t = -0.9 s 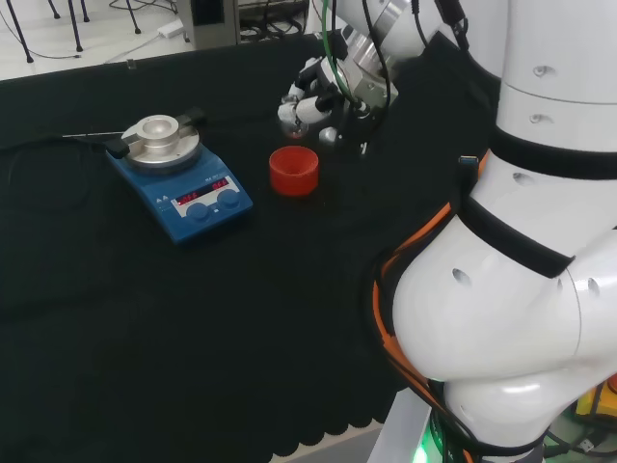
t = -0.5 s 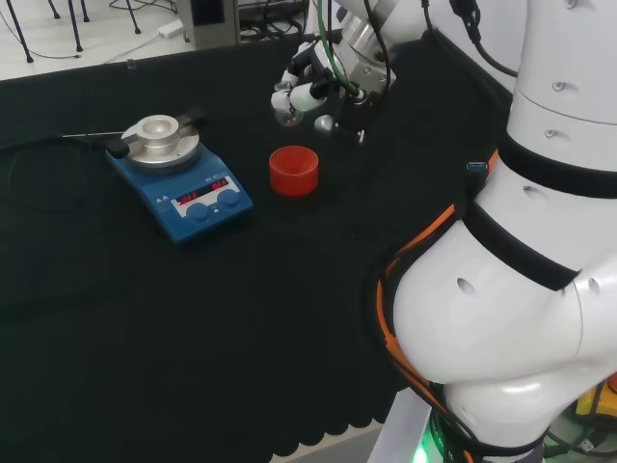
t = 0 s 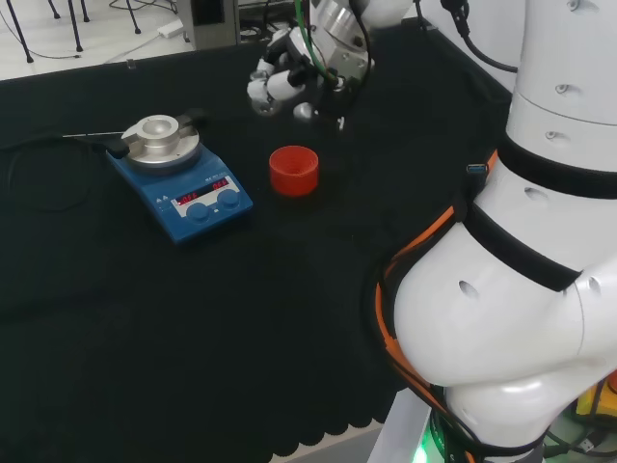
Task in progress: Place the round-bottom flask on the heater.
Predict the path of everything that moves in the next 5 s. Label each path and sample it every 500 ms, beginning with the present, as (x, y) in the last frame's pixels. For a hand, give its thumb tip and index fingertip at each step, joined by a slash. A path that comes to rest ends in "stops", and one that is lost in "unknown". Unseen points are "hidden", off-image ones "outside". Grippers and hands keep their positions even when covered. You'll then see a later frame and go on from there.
glass round-bottom flask: (264, 97) (226, 84) (200, 86) (176, 92) (152, 98) (147, 100) (146, 103) (149, 108) (154, 114) stops
five-fingered robot hand: (254, 90)/(261, 75) (215, 76)/(221, 62) (188, 78)/(194, 64) (164, 84)/(170, 70) (140, 90)/(146, 76) (133, 92)/(140, 78) (133, 95)/(139, 81) (138, 99)/(144, 86) (144, 104)/(150, 91) (150, 108)/(154, 94) (153, 111)/(156, 93)

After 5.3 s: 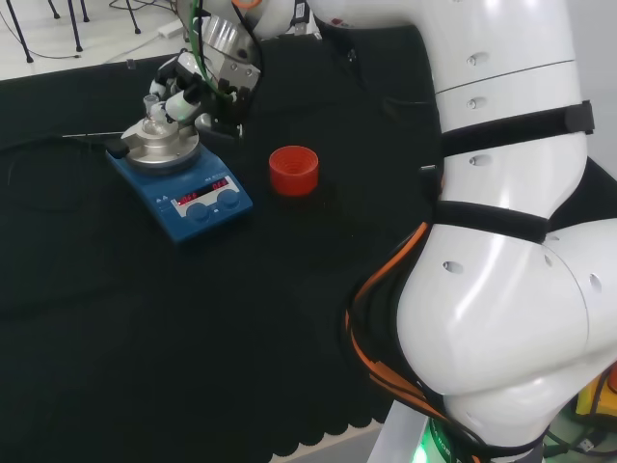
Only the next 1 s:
five-fingered robot hand: (155, 112)/(156, 92) (152, 107)/(157, 61) (159, 102)/(164, 53)

